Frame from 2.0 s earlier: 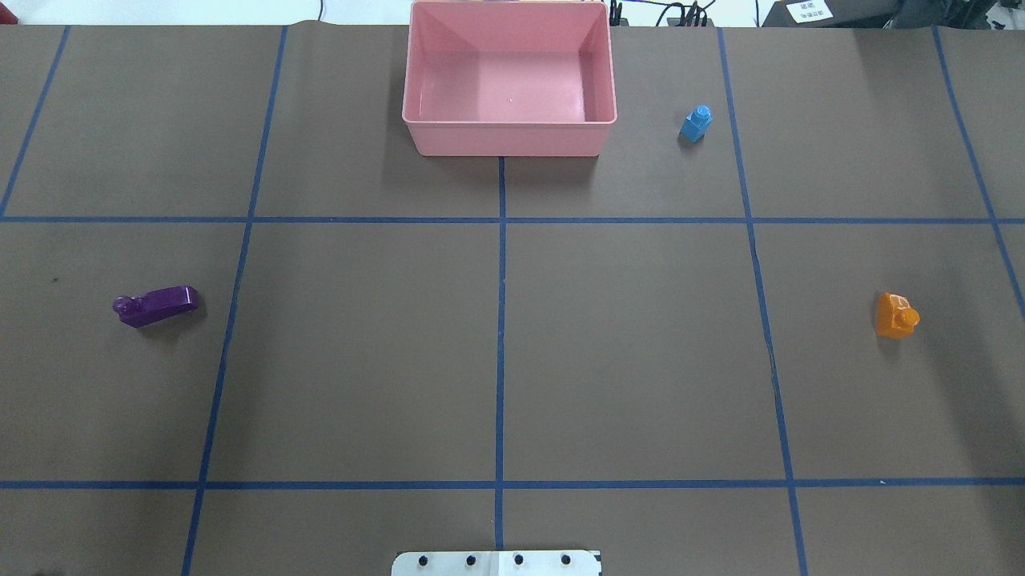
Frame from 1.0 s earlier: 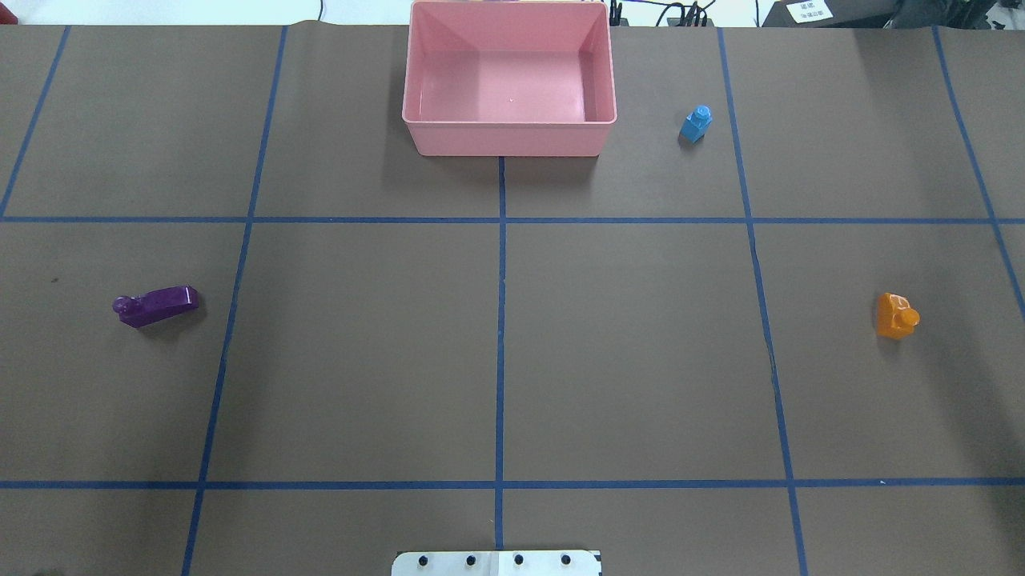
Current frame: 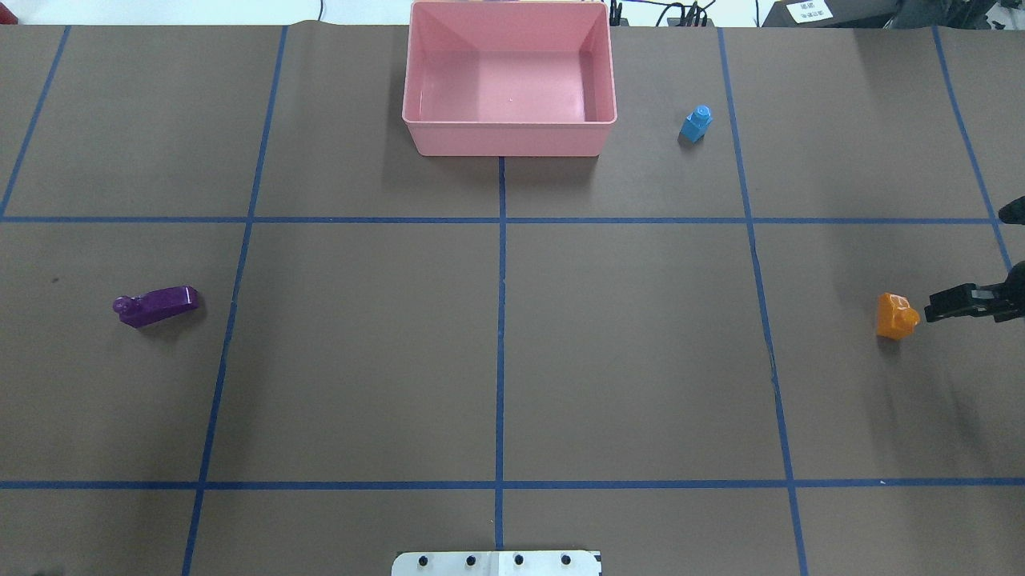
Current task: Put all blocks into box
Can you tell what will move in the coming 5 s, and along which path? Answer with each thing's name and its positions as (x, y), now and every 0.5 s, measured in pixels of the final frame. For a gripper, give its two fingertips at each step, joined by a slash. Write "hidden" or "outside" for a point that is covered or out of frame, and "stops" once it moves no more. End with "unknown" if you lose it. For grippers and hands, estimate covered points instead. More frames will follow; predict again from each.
orange block: (897, 315) (897, 315) (892, 315) (862, 292) (813, 237) (758, 178) (657, 98) (595, 42) (572, 43) (553, 87) (549, 93)
robot's right gripper: (929, 314)/(993, 314) (874, 305)/(934, 307) (869, 309)/(924, 313) (867, 307)/(889, 310) (832, 265)/(853, 268) (751, 176)/(773, 179) (648, 90)/(671, 95) (585, 34)/(607, 38) (564, 39)/(585, 42) (550, 41)/(596, 47) (569, 26)/(626, 29)

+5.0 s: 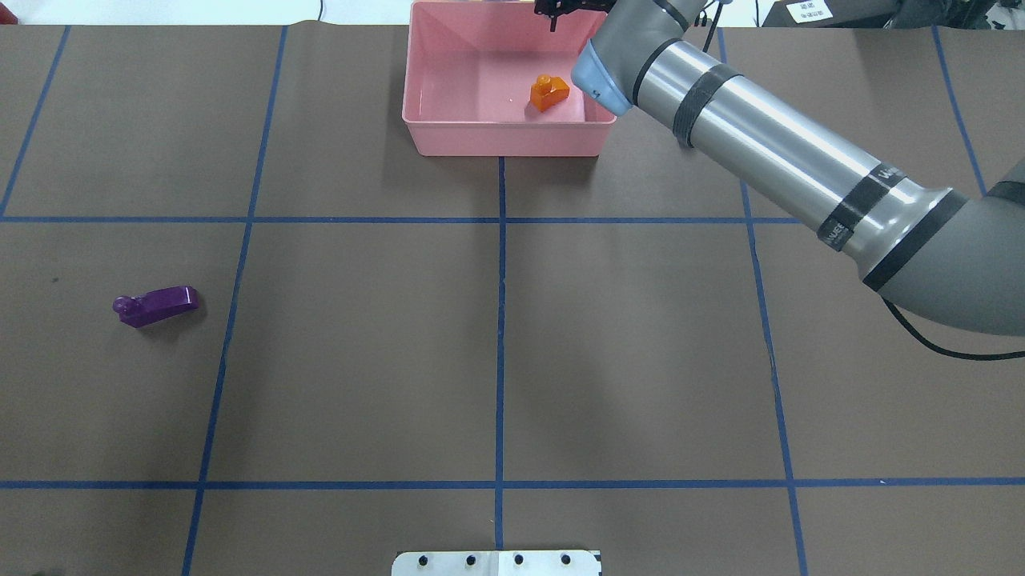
orange block: (549, 93) (549, 93) (549, 93) (549, 93) (549, 93) (549, 93) (549, 93) (549, 93) (546, 92) (535, 87) (530, 85)
blue block: hidden (695, 123) (695, 123) (695, 123) (695, 123) (687, 97) (638, 52) (598, 38) (572, 70) (545, 105) (532, 122)
robot's right gripper: (571, 26)/(628, 29) (639, 52)/(691, 42) (682, 103)/(726, 86) (674, 124)/(717, 106) (683, 131)/(702, 123) (675, 99)/(692, 94) (616, 37)/(636, 40) (583, 32)/(603, 37) (562, 22)/(614, 34) (606, 40)/(667, 49) (744, 103)/(805, 109)

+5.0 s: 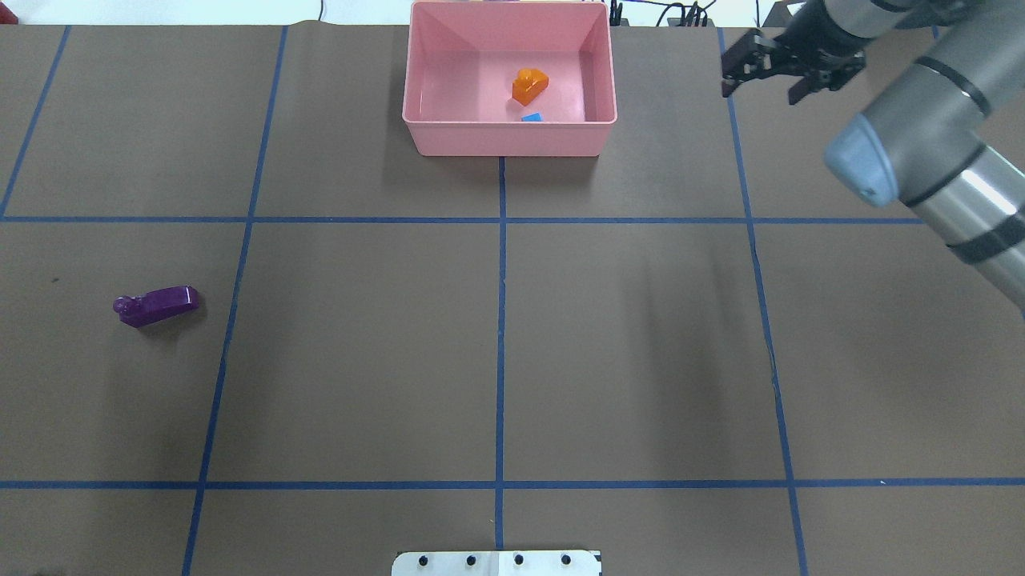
purple block: (157, 306) (157, 306) (157, 306) (157, 306) (157, 306) (157, 306) (157, 306) (156, 303) (152, 296) (211, 247) (310, 180)
robot's left gripper: outside (36, 283)/(69, 322) (87, 299)/(117, 341) (114, 284)/(142, 327) (115, 285)/(142, 327) (124, 287)/(147, 322) (128, 292)/(145, 319) (129, 297)/(142, 318) (124, 298)/(135, 313) (174, 263)/(192, 267) (289, 189)/(310, 184)
robot's right gripper: (750, 106)/(811, 112) (906, 230)/(972, 228) (981, 304)/outside stops

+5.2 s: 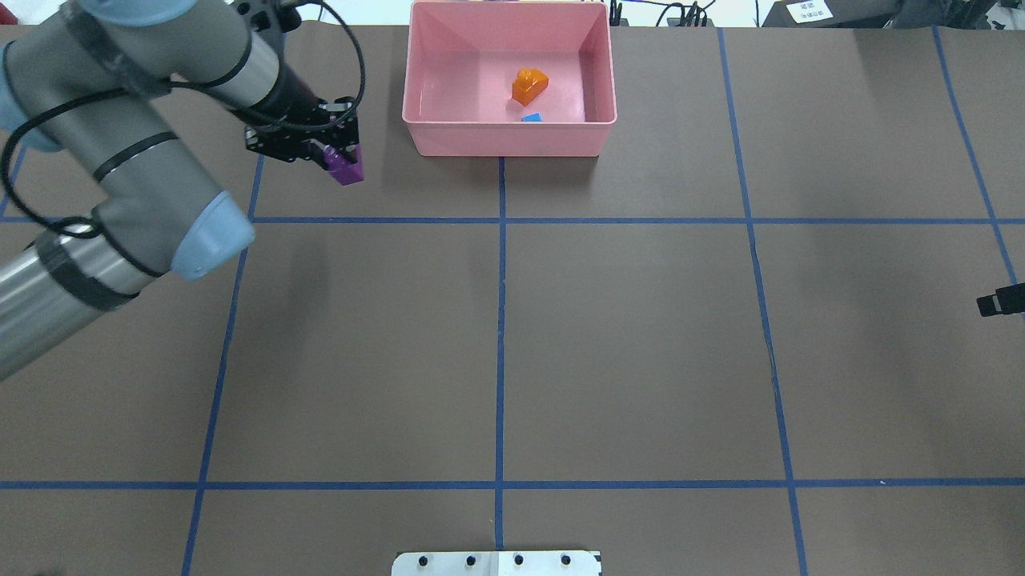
purple block: (341, 158) (435, 93) (455, 70) (461, 112) stops
robot's left gripper: (327, 164)/(348, 158) (429, 98)/(450, 90) (439, 78)/(459, 71) (436, 76)/(485, 60) (373, 110)/(431, 93) (216, 179)/(274, 182) (89, 200)/(145, 219) (26, 207)/(78, 233) stops
robot's right gripper: (983, 307)/outside (983, 307)/outside (983, 307)/outside (983, 307)/outside (1010, 331)/outside outside outside outside outside outside outside

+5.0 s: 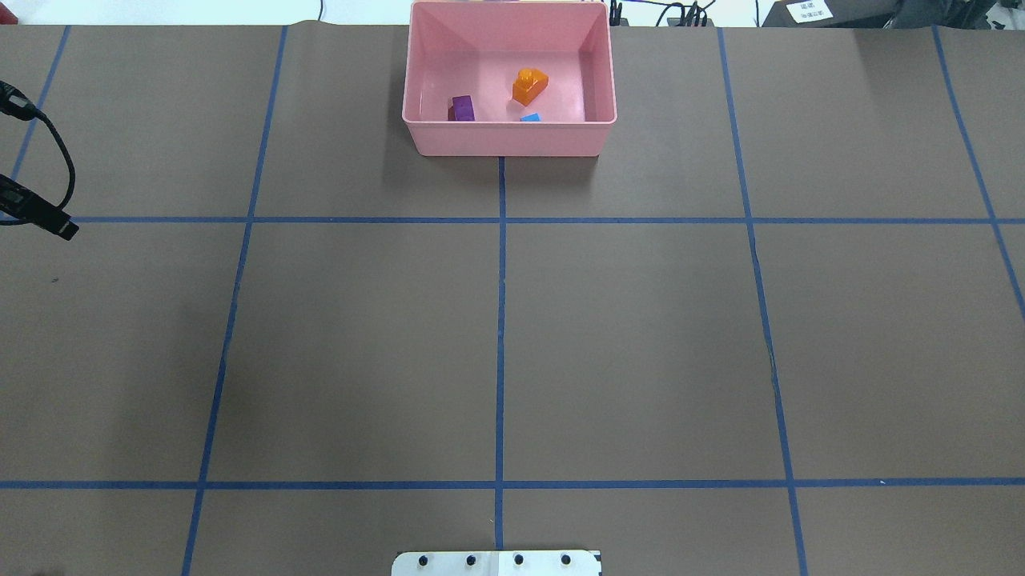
green block: hidden hidden (1003, 301) (931, 217) (831, 97) (707, 62) (618, 57) (587, 80) (569, 110) stops
robot's left gripper: (19, 207)/(71, 234) (18, 208)/(70, 235) (20, 208)/(71, 235) (21, 209)/(73, 236) (23, 210)/(75, 236) (25, 209)/(77, 235) (26, 208)/(78, 234) (25, 209)/(78, 234) (25, 210)/(78, 235) (20, 214)/(73, 240) outside/(43, 273)
robot's right gripper: outside outside outside (934, 206)/(953, 204) (816, 90)/(838, 90) (688, 50)/(711, 52) (600, 55)/(622, 57) (580, 69)/(601, 71) (568, 66)/(620, 69) (607, 66)/(666, 72) (733, 132)/(802, 129)

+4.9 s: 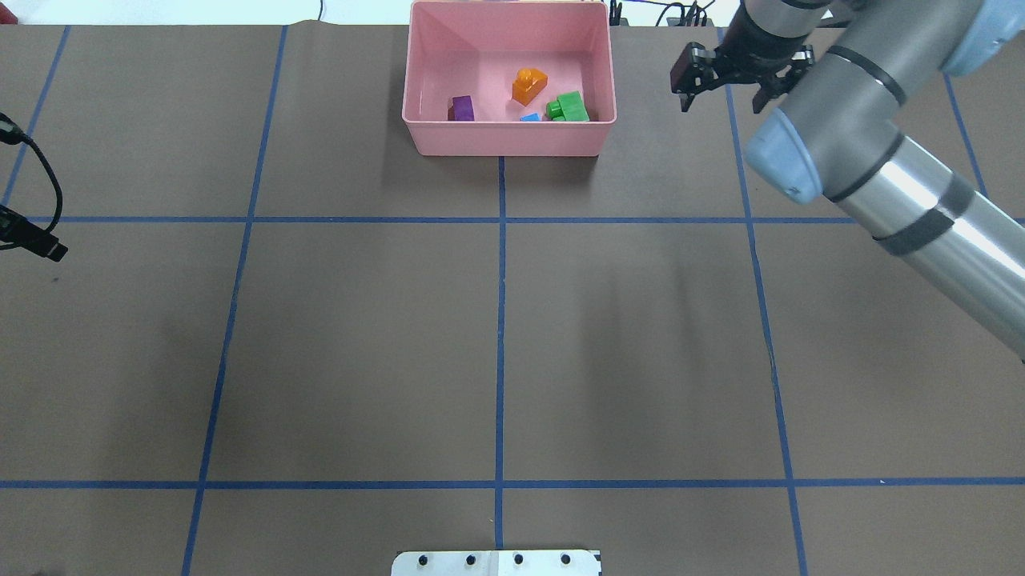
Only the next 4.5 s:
robot's left gripper: (6, 231)/(58, 257) outside/(32, 328) (1, 397)/(41, 428) outside/(35, 522) (4, 529)/outside (15, 564)/outside outside outside outside (33, 571)/outside
robot's right gripper: (690, 109)/(756, 110) (850, 208)/(926, 198) (979, 303)/outside outside outside stops

